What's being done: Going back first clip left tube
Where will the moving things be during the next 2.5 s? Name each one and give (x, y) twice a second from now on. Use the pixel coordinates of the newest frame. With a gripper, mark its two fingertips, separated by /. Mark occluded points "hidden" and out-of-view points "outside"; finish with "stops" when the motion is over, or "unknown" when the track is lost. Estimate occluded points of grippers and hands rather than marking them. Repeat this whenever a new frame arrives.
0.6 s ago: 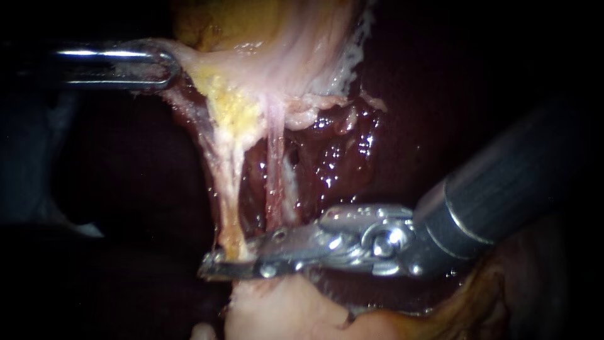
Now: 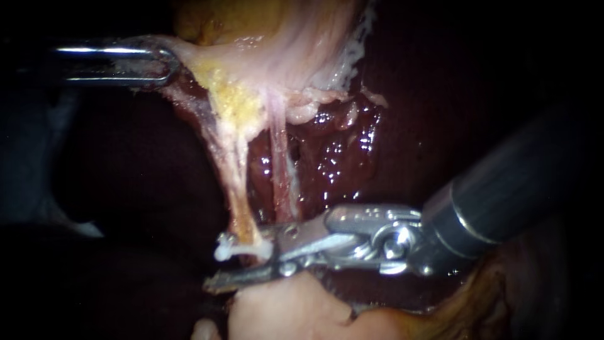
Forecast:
gallbladder with two tubes: (263, 77) (263, 77) (263, 77) (266, 78) (276, 82) (280, 86)
left gripper: (179, 67)/(174, 57) (177, 69)/(172, 59) (176, 69)/(171, 59) (182, 72)/(176, 62) (207, 87)/(201, 76) (218, 96)/(212, 85)
right gripper: (221, 239)/(205, 285) (273, 199)/(265, 255) (343, 176)/(341, 242) (364, 159)/(363, 225) stops

